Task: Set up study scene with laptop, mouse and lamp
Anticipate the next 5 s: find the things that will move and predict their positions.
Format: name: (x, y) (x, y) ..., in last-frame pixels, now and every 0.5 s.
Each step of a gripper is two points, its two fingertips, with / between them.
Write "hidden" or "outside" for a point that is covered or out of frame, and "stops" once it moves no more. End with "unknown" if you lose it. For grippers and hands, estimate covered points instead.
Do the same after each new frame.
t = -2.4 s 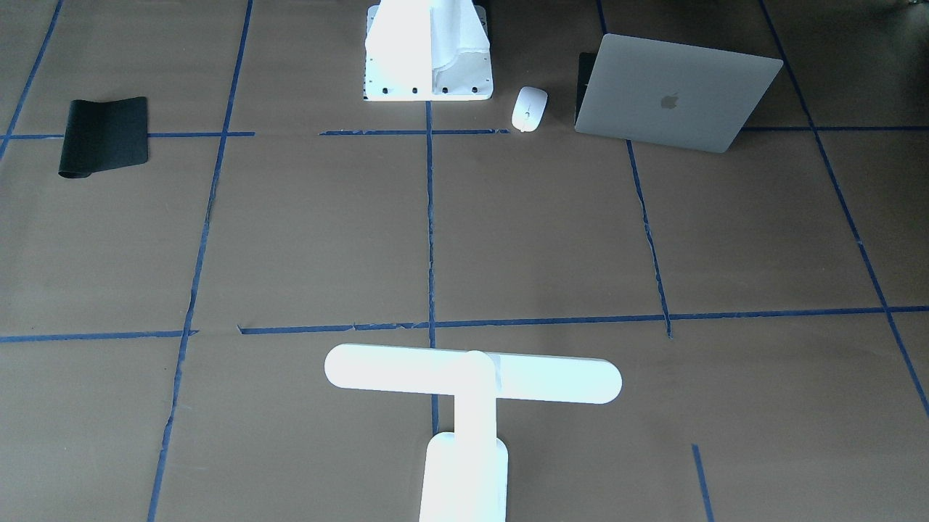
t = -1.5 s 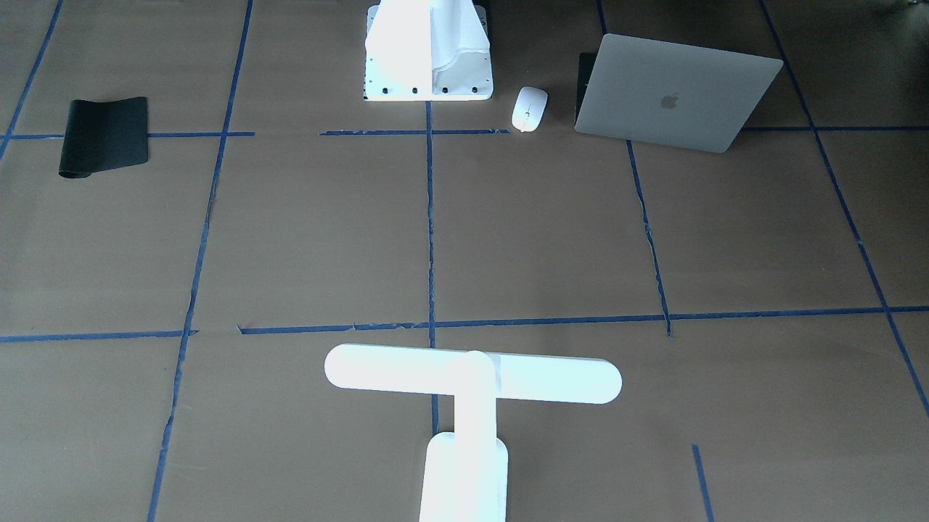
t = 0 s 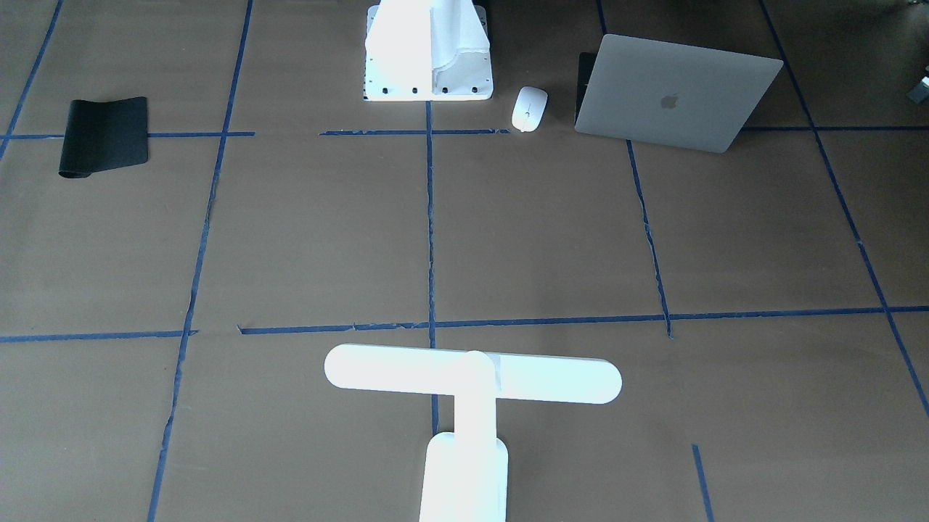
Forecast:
silver laptop: (674, 91) (674, 91) (674, 91) (674, 91) (674, 91) (674, 91) (677, 89) (682, 84) (705, 103) (696, 160) (670, 212)
robot's left gripper: outside/(915, 104) (854, 37)/(829, 67) (774, 31)/(763, 71) (714, 40)/(711, 80) (692, 38)/(690, 77) (685, 35)/(684, 75) (681, 40)/(679, 75) (688, 60)/(688, 65) (727, 71)/(728, 73) (729, 121)/(730, 123) (690, 193)/(691, 196)

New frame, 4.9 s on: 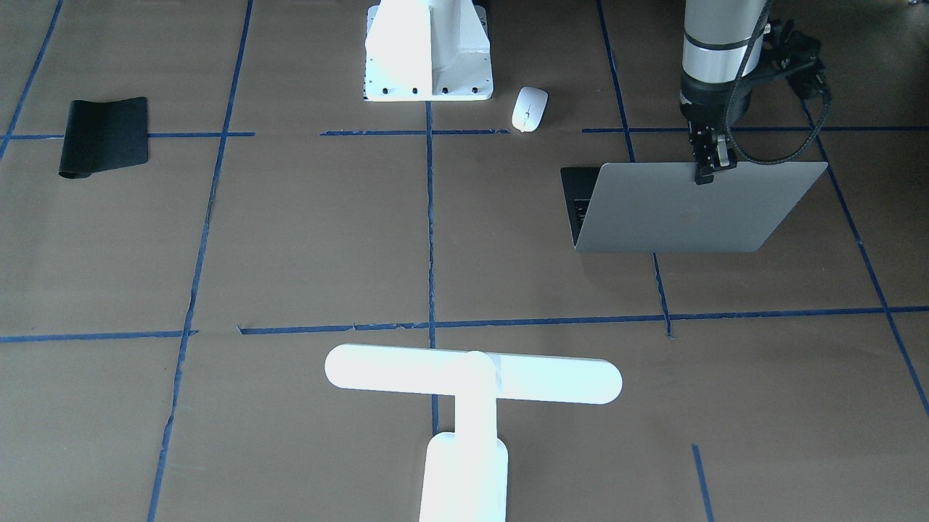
silver laptop: (687, 206) (615, 232) (543, 258) (483, 276) (448, 276) stops
robot's left gripper: (701, 179)/(702, 181) (643, 229)/(644, 232) (558, 255)/(559, 258) (477, 266)/(477, 269) (445, 268)/(446, 271) (441, 274)/(442, 280) (442, 248)/(445, 293) (510, 185)/(497, 234) (589, 128)/(557, 162) (617, 104)/(579, 130) (612, 102)/(573, 128)
robot's right gripper: outside outside outside outside outside outside outside outside outside (29, 179)/outside (66, 135)/(16, 133)

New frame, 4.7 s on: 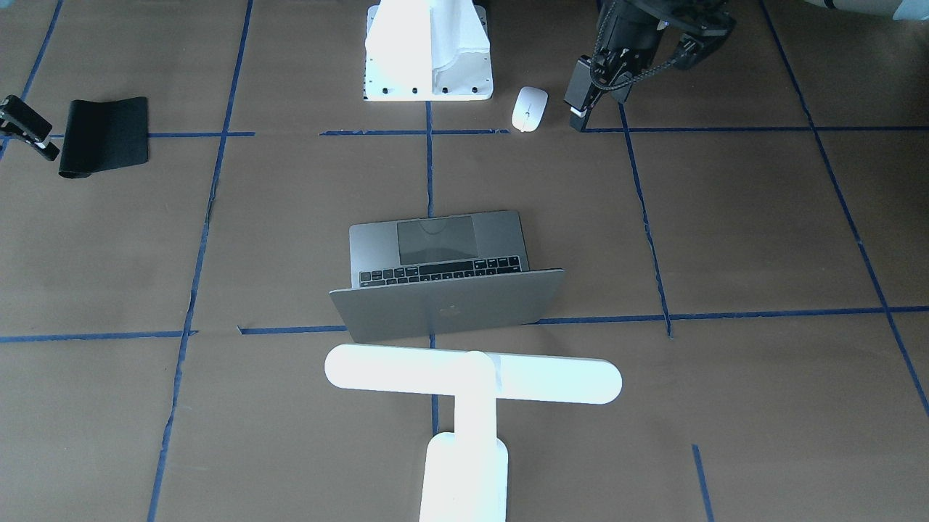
black mouse pad: (105, 136) (105, 136) (105, 136) (105, 136) (105, 136) (104, 135) (102, 136) (104, 142) (120, 159) (159, 189) (216, 229)
robot's left gripper: (615, 103)/(577, 129) (609, 101)/(569, 126) (594, 96)/(554, 120) stops
robot's right gripper: (51, 156)/outside (67, 130)/(17, 128) (71, 130)/(23, 132) (83, 121)/(35, 124) (90, 120)/(42, 124) (92, 122)/(54, 126) (85, 128)/(71, 129) (82, 129)/(81, 129) (94, 136)/(93, 136) (137, 162)/(136, 162) (212, 201)/(211, 201)

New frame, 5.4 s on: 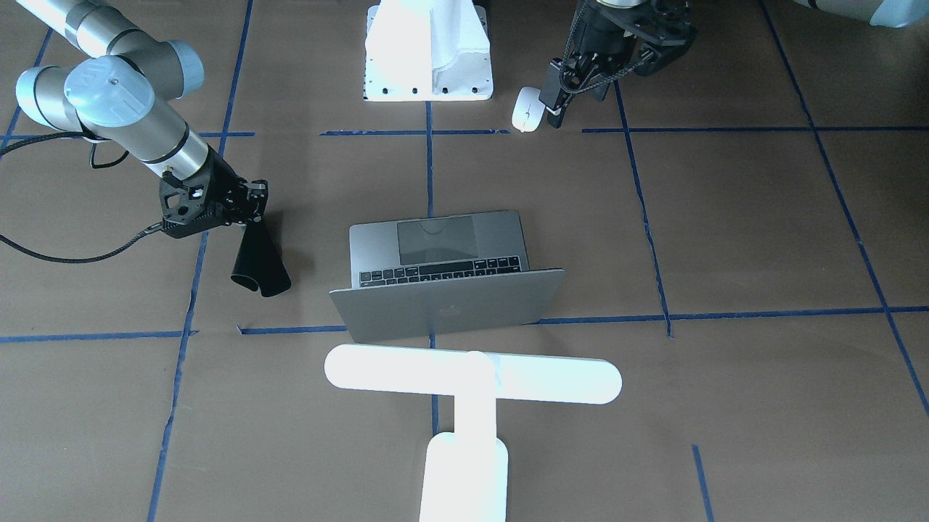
black mouse pad: (260, 260) (307, 283) (305, 282) (303, 280) stops
robot's left gripper: (594, 100)/(554, 125) (595, 101)/(555, 126) (595, 102)/(555, 126) (595, 101)/(555, 126) (595, 101)/(555, 126) (595, 101)/(555, 126) (595, 102)/(555, 126) (591, 100)/(549, 124) (592, 100)/(546, 116) (597, 105)/(550, 107) (578, 98)/(533, 96)
robot's right gripper: (261, 228)/(260, 229) (307, 251)/(306, 251) (314, 255)/(313, 255) (290, 256)/(290, 256) (286, 257)/(286, 257) (291, 259)/(290, 259) (307, 253)/(274, 261) (293, 260)/(244, 271) (248, 280)/(197, 286) (181, 279)/(121, 283) (103, 250)/(30, 258)

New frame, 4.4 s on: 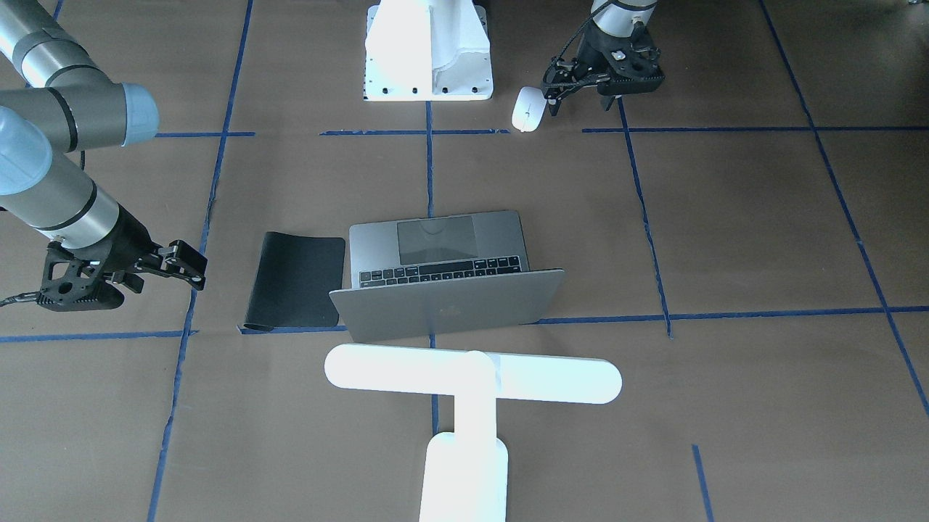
white computer mouse: (530, 109) (530, 109) (530, 109) (529, 108) (525, 107) (521, 105) (474, 133) (399, 181) (339, 221) (322, 240) (304, 259)
robot's left gripper: (601, 108)/(553, 113) (582, 98)/(537, 96) (563, 106)/(520, 103) (547, 108)/(507, 104) (539, 110)/(510, 107) (537, 103)/(509, 101) (492, 125)/(461, 123) (419, 175)/(385, 174) (350, 220)/(314, 220) (316, 240)/(279, 240) (322, 255)/(286, 256)
robot's right gripper: (199, 284)/(143, 286) (117, 256)/(46, 263) (87, 245)/(13, 255) (86, 244)/(12, 255) (86, 244)/(12, 254) (84, 243)/(10, 253) (51, 236)/outside outside outside stops

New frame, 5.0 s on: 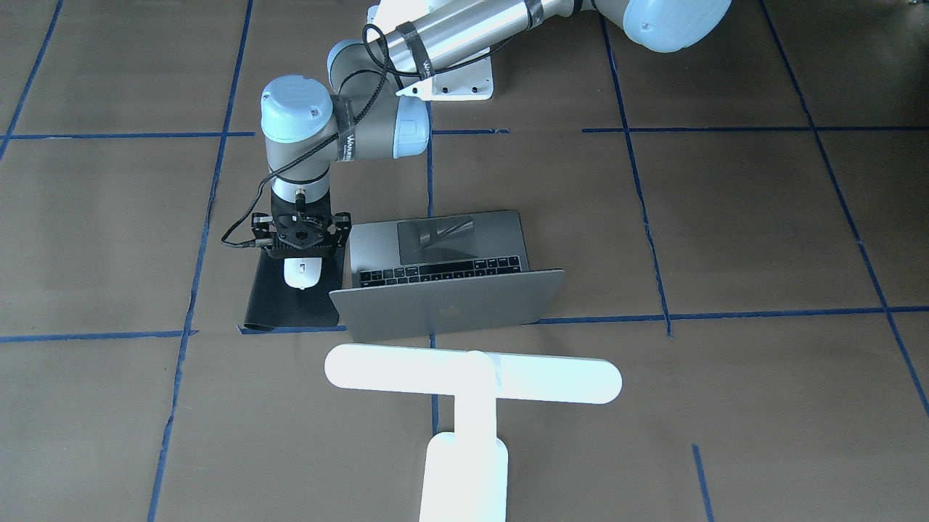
robot's left gripper: (322, 256)/(286, 256) (324, 259)/(287, 260) (331, 257)/(277, 260) (331, 260)/(276, 265) (374, 240)/(319, 244) (473, 214)/(422, 217) (577, 178)/(526, 177) (700, 146)/(642, 144) (821, 142)/(761, 140) outside/(896, 155) outside

